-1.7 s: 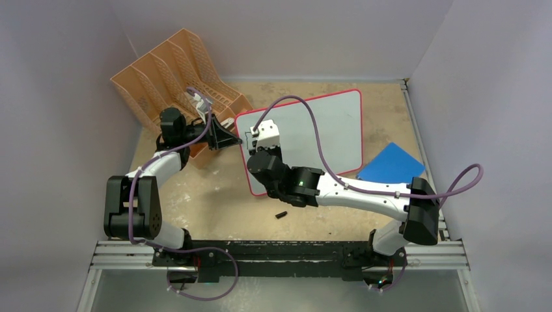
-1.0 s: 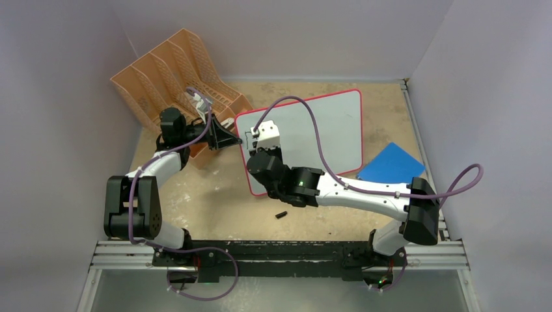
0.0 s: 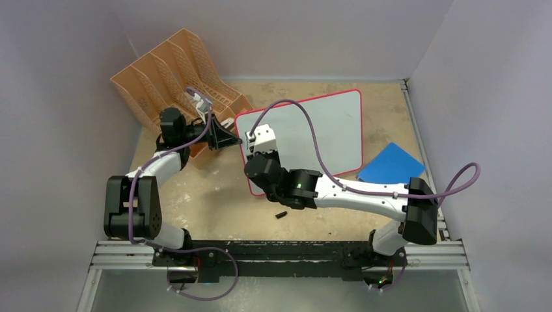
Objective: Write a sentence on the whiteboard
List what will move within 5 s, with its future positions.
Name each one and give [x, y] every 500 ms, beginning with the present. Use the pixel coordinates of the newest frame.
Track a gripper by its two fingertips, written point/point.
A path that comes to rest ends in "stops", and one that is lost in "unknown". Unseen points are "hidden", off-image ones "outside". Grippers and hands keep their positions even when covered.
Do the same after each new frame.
white marker pen: [259, 150] [255, 152] [256, 152] [263, 152] [271, 151] stops
robot's right gripper: [259, 153]/[261, 153] [255, 155]/[257, 155] [252, 155]/[254, 154] [256, 152]/[259, 151] [271, 151]/[273, 151] stops

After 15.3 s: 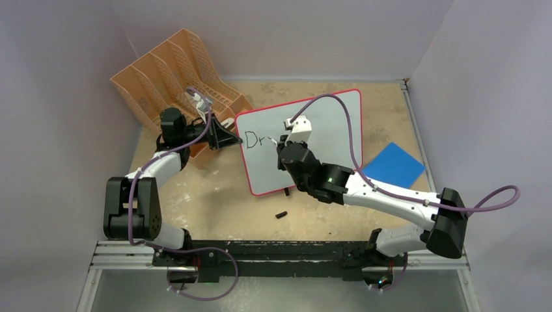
white marker pen: [281, 146] [283, 145] [283, 144] [281, 144] [279, 143] [277, 143] [277, 146] [279, 148] [281, 149] [286, 148] [292, 148]

